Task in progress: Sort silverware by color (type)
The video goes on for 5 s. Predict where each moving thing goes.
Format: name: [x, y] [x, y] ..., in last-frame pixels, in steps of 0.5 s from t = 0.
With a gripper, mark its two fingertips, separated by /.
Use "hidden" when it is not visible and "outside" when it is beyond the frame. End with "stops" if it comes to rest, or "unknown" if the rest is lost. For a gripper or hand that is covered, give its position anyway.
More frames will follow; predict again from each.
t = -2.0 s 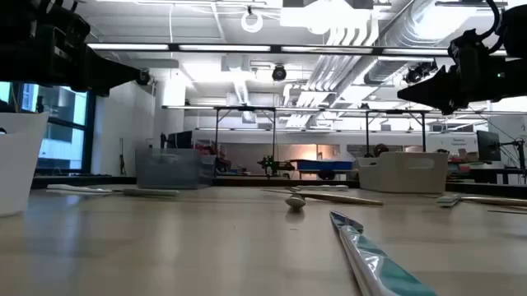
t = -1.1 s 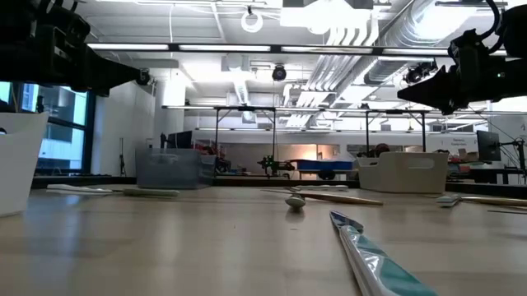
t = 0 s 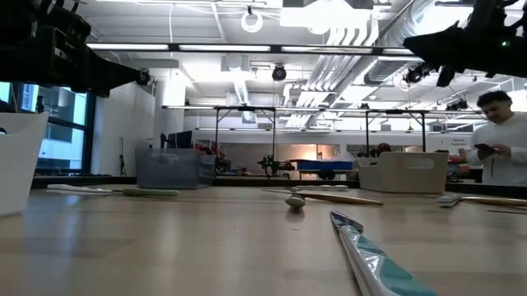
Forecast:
gold knife: [329, 198] [329, 198] [329, 198] [329, 198] [330, 198] [330, 198] [331, 197] [319, 184] [296, 160] [234, 108] [195, 120]
robot's right gripper: [401, 45]/[401, 45] [372, 81]/[372, 81] [327, 128]/[330, 131] [317, 175]/[324, 177] [308, 199]/[315, 199] [312, 202]/[318, 202] [318, 204]/[319, 204] [315, 202]/[315, 202] [294, 163]/[294, 163] [226, 89]/[226, 89] [190, 126]/[190, 126]

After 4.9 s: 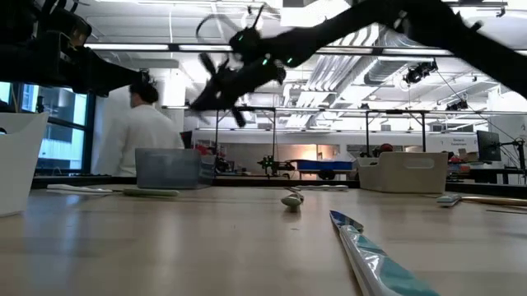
gold knife: [194, 112] [198, 150] [198, 152] [212, 162] [259, 180] [252, 178] [252, 178] [252, 178] [252, 178] [244, 168] [196, 128]
robot's right gripper: [190, 113]/[190, 113] [193, 148]/[193, 148] [192, 145]/[193, 147] [193, 147]/[197, 152] [209, 129]/[213, 134] [254, 156]/[257, 158] [254, 177]/[256, 177] [257, 178]/[257, 178] [255, 176]/[255, 176] [244, 168]/[244, 168] [193, 121]/[193, 121]

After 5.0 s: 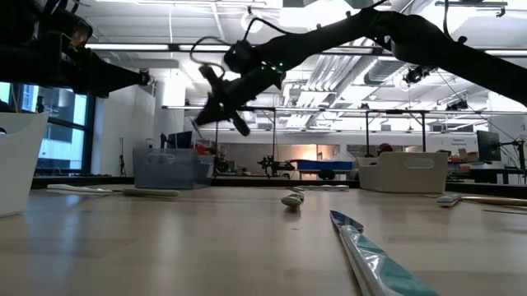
gold knife: [196, 128] [186, 142] [194, 149] [191, 162] [188, 168] stops
robot's left gripper: [142, 80]/[142, 80] [142, 80]/[142, 80] [142, 80]/[142, 80] [142, 80]/[142, 80] [140, 79]/[140, 79] [138, 80]/[138, 80] [138, 91]/[138, 91] [142, 113]/[142, 113] [152, 144]/[148, 142] [156, 178]/[146, 179] [154, 200]/[146, 201]
robot's right gripper: [193, 121]/[193, 121] [187, 139]/[187, 139] [192, 147]/[193, 148] [189, 143]/[193, 147] [212, 129]/[213, 130] [183, 139]/[183, 139] [225, 109]/[225, 109] [293, 114]/[293, 114] [301, 116]/[301, 116] stops

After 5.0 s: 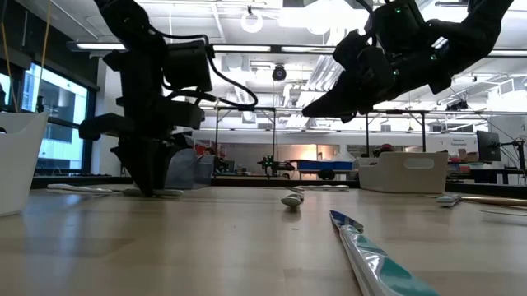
green-handled utensil: [150, 192] [156, 168] [106, 89] hidden hidden hidden hidden hidden hidden hidden hidden
white plastic bin: [19, 162] [19, 162] [19, 162] [19, 162] [19, 162] [18, 162] [16, 161] [16, 161] [16, 162] [22, 164] [30, 166]
robot's left gripper: [154, 200]/[146, 201] [161, 188]/[156, 189] [170, 79]/[163, 77] outside outside outside outside outside outside [16, 141]/[16, 141] [41, 127]/[41, 127]

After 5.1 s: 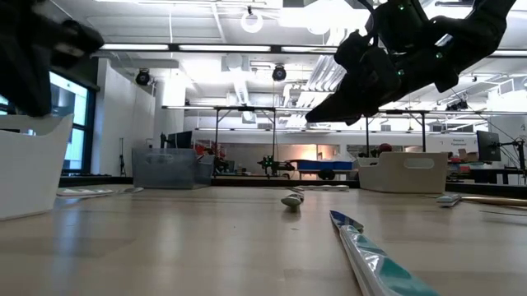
teal and white handled utensil: [449, 201] [449, 201] [449, 201] [449, 201] [432, 179] [391, 139] [345, 116] [338, 118] [355, 126] [372, 134] [371, 150]
gold utensil: [492, 201] [492, 201] [492, 201] [492, 201] [509, 203] [514, 203] [504, 202] [498, 201] [495, 201] stops
robot's left gripper: [40, 113]/[40, 113] [96, 50]/[96, 50] [188, 66]/[188, 66] [189, 74]/[189, 74] [194, 75]/[194, 75] [195, 77]/[195, 77] [197, 80]/[197, 80] stops
robot's right gripper: [307, 120]/[307, 120] [352, 138]/[352, 138] [449, 164]/[429, 163] [460, 208]/[438, 203] [438, 199]/[436, 198] [368, 117]/[367, 116] [350, 121]/[349, 121] [314, 87]/[314, 86] [357, 125]/[357, 124] [361, 128]/[360, 127] [363, 152]/[362, 152]

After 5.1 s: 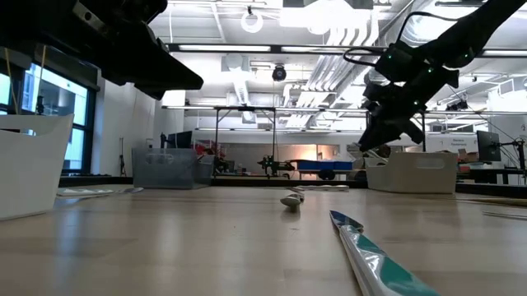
teal and white handled utensil: [371, 154] [370, 155] [370, 155] [370, 155] [370, 149] [371, 137] [371, 126] [369, 123] [375, 131] [398, 153] [402, 158]
beige plastic bin: [412, 173] [422, 173] [422, 173] [422, 173] [420, 173] [416, 173] [412, 173] [402, 173] [386, 172] [382, 172] [381, 172]
robot's left gripper: [200, 82]/[200, 82] [200, 83]/[200, 83] [200, 83]/[200, 83] [198, 88]/[198, 88] [196, 91]/[196, 91] [195, 93]/[195, 93] stops
robot's right gripper: [360, 150]/[360, 149] [360, 149]/[360, 147] [356, 139]/[358, 138] [353, 150]/[352, 147] [356, 156]/[355, 154] [347, 119]/[347, 119] [363, 94]/[363, 94] [367, 85]/[367, 85] [379, 106]/[382, 107] [374, 113]/[386, 116] [371, 120]/[372, 120]

